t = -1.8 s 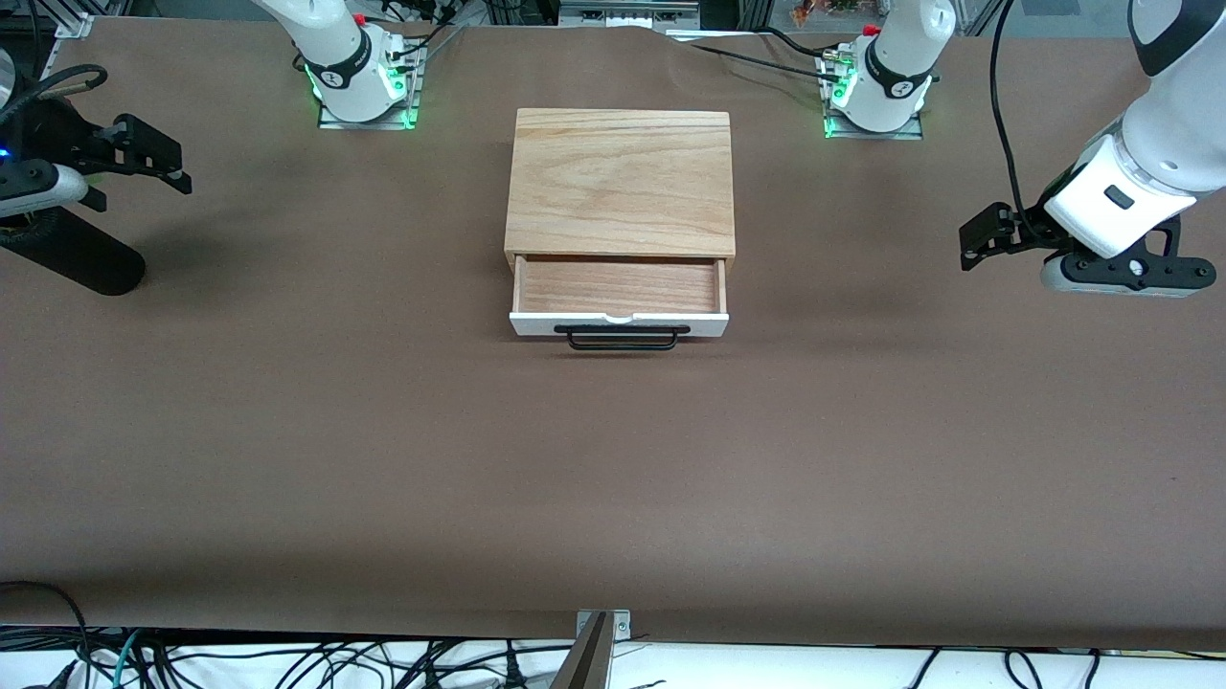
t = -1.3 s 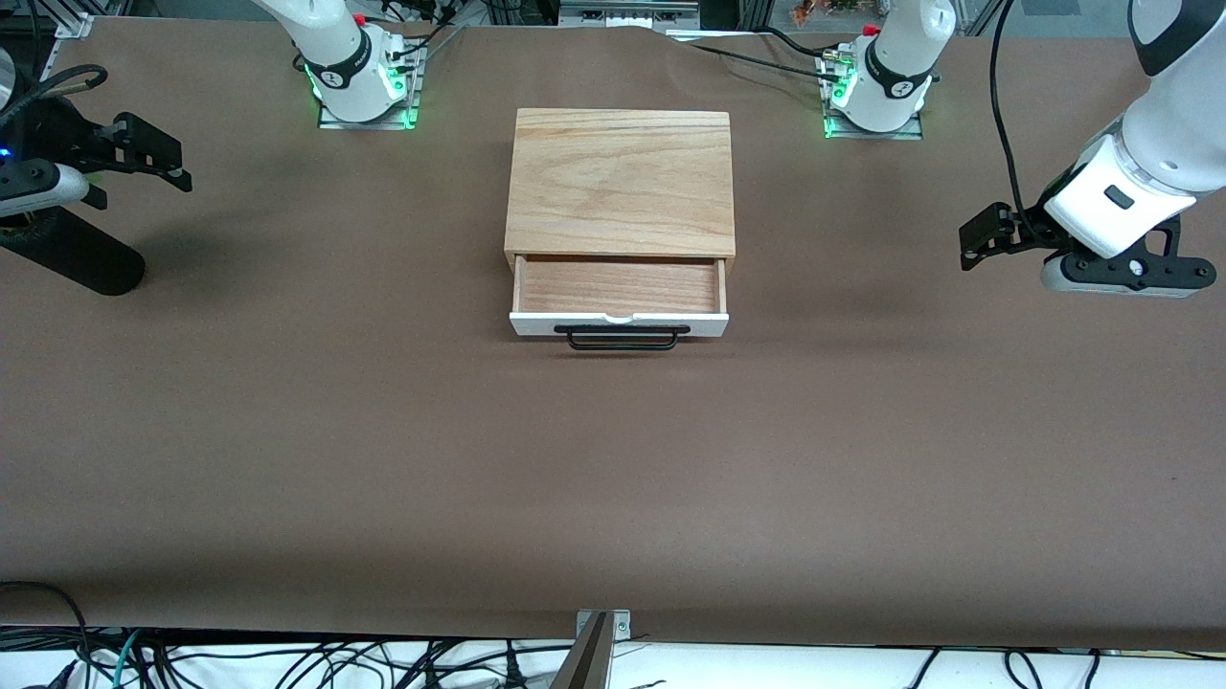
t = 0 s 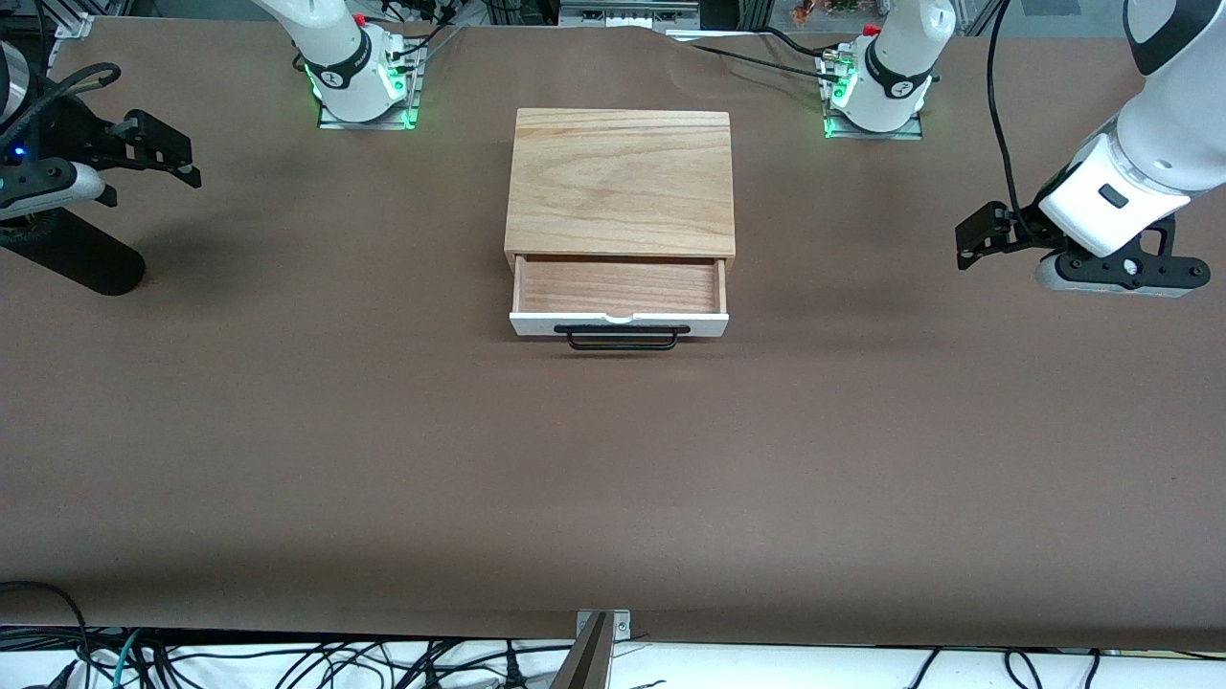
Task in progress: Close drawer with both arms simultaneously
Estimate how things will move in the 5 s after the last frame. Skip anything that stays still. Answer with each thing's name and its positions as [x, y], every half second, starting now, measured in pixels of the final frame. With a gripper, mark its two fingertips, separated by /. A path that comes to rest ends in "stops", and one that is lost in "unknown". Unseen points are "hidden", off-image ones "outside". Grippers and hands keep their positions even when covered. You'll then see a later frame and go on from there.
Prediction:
robot's left gripper: [960, 262]/[1038, 267] [959, 262]/[1037, 267] [921, 261]/[996, 271] [820, 280]/[885, 299] [709, 332]/[765, 352] [687, 337]/[739, 356] [683, 323]/[732, 346] [679, 319]/[728, 343] [671, 325]/[720, 349] stops
robot's right gripper: [119, 199]/[195, 181] [121, 199]/[197, 182] [204, 220]/[268, 196] [325, 263]/[369, 240] [431, 289]/[464, 274] [500, 313]/[530, 305] [493, 336]/[520, 320] [512, 350]/[538, 332] [529, 345]/[555, 325] stops

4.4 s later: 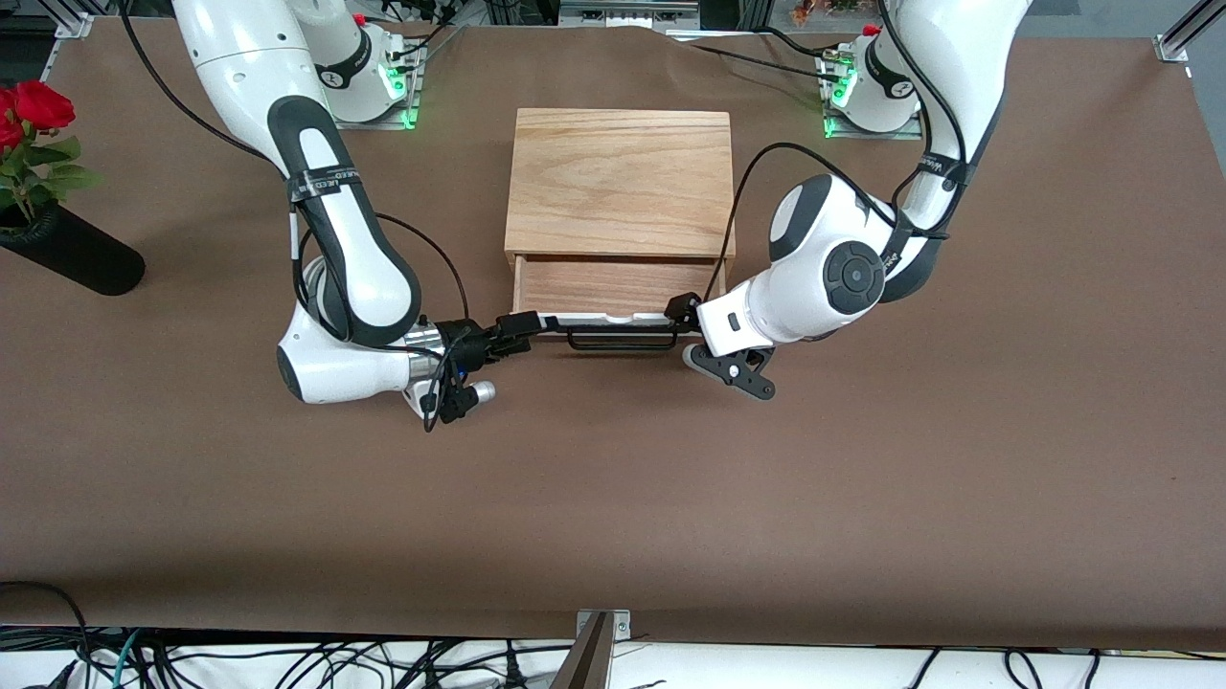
white-fronted wooden drawer: [619, 264] [619, 264] [619, 262] [619, 245] [620, 221] [621, 208] stops
robot's left gripper: [670, 324]/[718, 350] [672, 330]/[720, 357] [671, 328]/[718, 354] [675, 311]/[721, 337] [679, 279]/[724, 305] [687, 263]/[731, 289] [692, 264]/[737, 289] [708, 274]/[755, 301] [736, 261]/[787, 292] [814, 244]/[873, 274] [910, 261]/[978, 276]
robot's right gripper: [530, 343]/[556, 323] [527, 348]/[554, 329] [532, 345]/[560, 326] [531, 336]/[558, 319] [525, 311]/[552, 295] [524, 284]/[550, 267] [524, 283]/[551, 266] [506, 314]/[535, 294] [345, 328]/[386, 306] [188, 298]/[252, 271] [163, 295]/[233, 272]

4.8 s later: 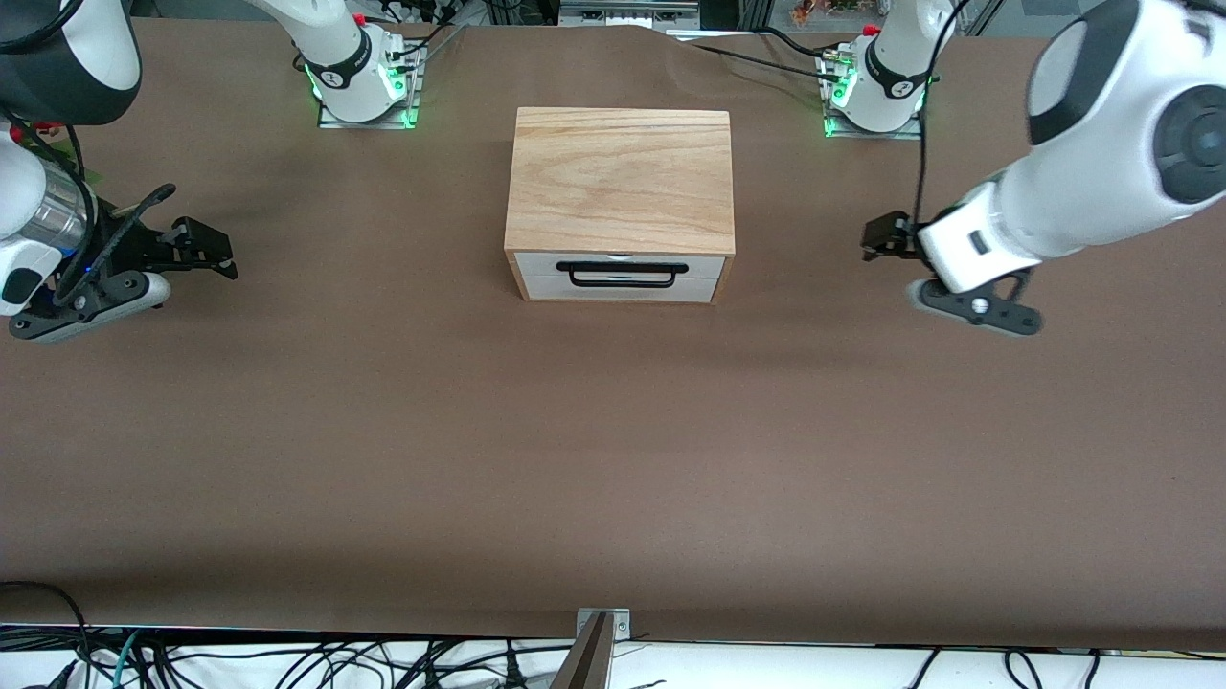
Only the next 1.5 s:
robot's left gripper: [865, 253]/[932, 274] [951, 279]/[1025, 287] [981, 265]/[1057, 268] [984, 260]/[1062, 262]

